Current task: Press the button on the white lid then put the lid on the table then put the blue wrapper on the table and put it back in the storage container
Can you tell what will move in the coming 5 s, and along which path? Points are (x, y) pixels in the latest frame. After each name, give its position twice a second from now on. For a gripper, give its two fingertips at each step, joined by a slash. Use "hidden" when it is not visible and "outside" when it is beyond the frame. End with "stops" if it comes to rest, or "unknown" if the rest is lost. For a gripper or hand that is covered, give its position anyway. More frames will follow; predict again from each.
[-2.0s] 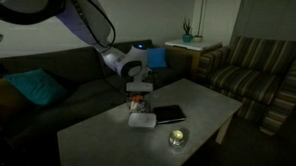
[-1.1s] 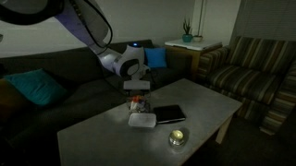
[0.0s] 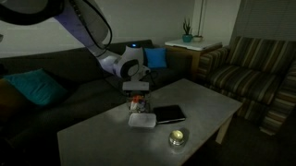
gripper: (144, 97)/(131, 97) (147, 97)/(135, 97) (144, 96)/(131, 95) (143, 99)/(131, 98) (142, 100)/(135, 100) (138, 101)/(138, 101) (139, 100)/(139, 100) (140, 98)/(140, 98) (141, 95)/(141, 95) (137, 96)/(137, 96) (139, 95)/(132, 96)

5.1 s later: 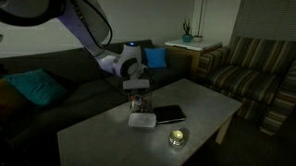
blue and silver wrapper: (139, 101) (139, 101) (139, 101) (139, 101) (139, 102) (139, 102) (140, 100) (140, 98) (145, 92) (149, 88) (148, 93)
gripper: (140, 95)/(132, 96) (144, 94)/(131, 95) (146, 96)/(132, 97) (144, 97)/(134, 98) (140, 99)/(137, 99) (138, 99)/(138, 99) (139, 97)/(139, 97) (143, 92)/(143, 92) (149, 84)/(149, 84) (152, 82)/(152, 82) (150, 84)/(150, 84)

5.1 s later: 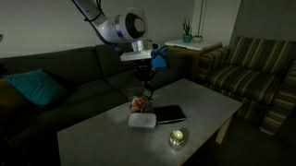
blue and silver wrapper: (148, 94) (139, 125) (139, 141) (141, 135) (141, 134) (140, 135) stops
gripper: (148, 88)/(148, 88) (140, 114)/(140, 114) (141, 132)/(141, 132) (145, 127)/(145, 127) (149, 127)/(145, 126) (153, 125)/(142, 122) (151, 119)/(138, 115) (148, 121)/(135, 115) (147, 127)/(135, 120) (146, 130)/(135, 122) (150, 133)/(138, 125)

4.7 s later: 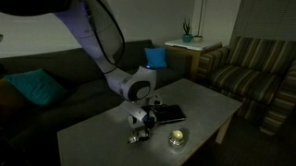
blue and silver wrapper: (139, 136) (139, 135) (139, 136) (138, 136) (140, 138) (142, 139) (151, 127) (163, 109) (168, 92) (159, 80) (146, 76)
gripper: (147, 131)/(135, 123) (150, 133)/(138, 126) (149, 135)/(138, 127) (146, 137)/(139, 131) (142, 135)/(141, 134) (143, 134)/(143, 134) (151, 124)/(150, 124) (165, 103)/(165, 103) (171, 85)/(170, 85) (160, 73)/(160, 73) (144, 66)/(144, 66)

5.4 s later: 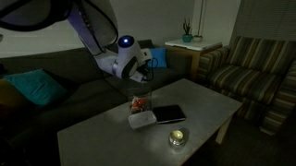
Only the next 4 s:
blue and silver wrapper: (143, 81) (141, 86) (140, 92) (138, 97) (139, 101) stops
gripper: (143, 72)/(143, 72) (141, 77)/(141, 77) (140, 83)/(139, 83) (138, 88)/(138, 88) (138, 94)/(138, 94) (140, 96)/(137, 93) (144, 93)/(136, 87) (146, 89)/(135, 82) (146, 86)/(135, 81)

